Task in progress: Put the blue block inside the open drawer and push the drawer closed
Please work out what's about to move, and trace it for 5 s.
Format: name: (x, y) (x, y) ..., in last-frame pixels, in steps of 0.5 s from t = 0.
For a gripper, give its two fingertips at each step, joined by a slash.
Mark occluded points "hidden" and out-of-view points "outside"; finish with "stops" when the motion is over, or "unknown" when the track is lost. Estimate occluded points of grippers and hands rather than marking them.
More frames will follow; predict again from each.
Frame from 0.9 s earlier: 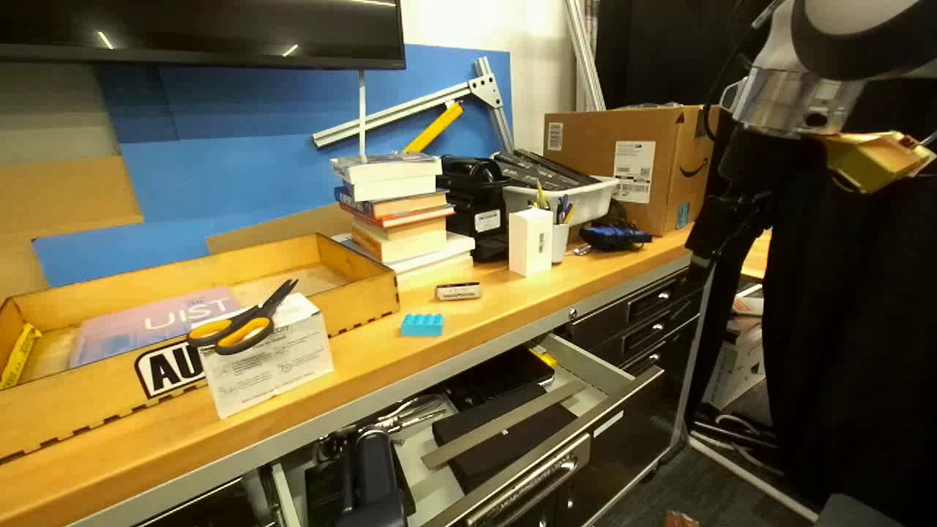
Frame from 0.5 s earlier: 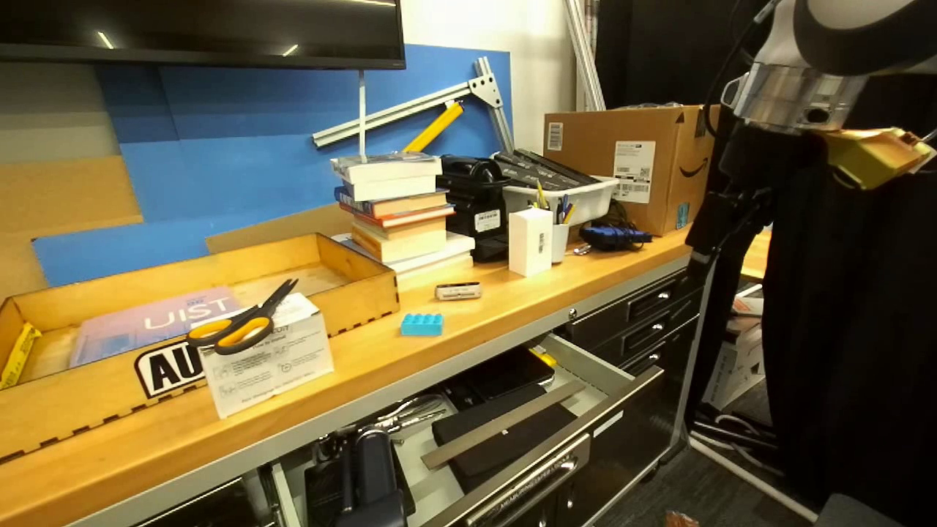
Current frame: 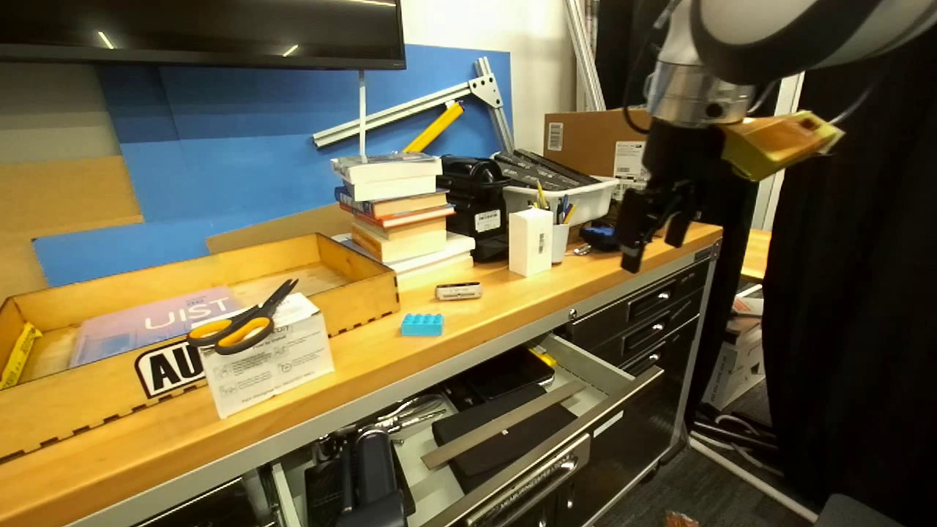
blue toy block: (423, 325) (423, 325) (423, 325) (424, 325) (429, 326) (479, 358) (502, 429) (502, 429) (502, 429) hidden hidden
black tool drawer with metal handle: (466, 439) (466, 439) (466, 439) (466, 439) (466, 439) (466, 439) (466, 439) (466, 439) (466, 439) (441, 434) (417, 428)
gripper: (672, 245)/(632, 269) (539, 261)/(497, 288) (460, 317)/(421, 344) (441, 311)/(408, 333) (442, 327)/(428, 336) (498, 353)/(484, 365) (514, 393)/(491, 417) (576, 378)/(538, 415) (633, 412)/(592, 449) (603, 419)/(558, 456) (546, 389)/(494, 409)

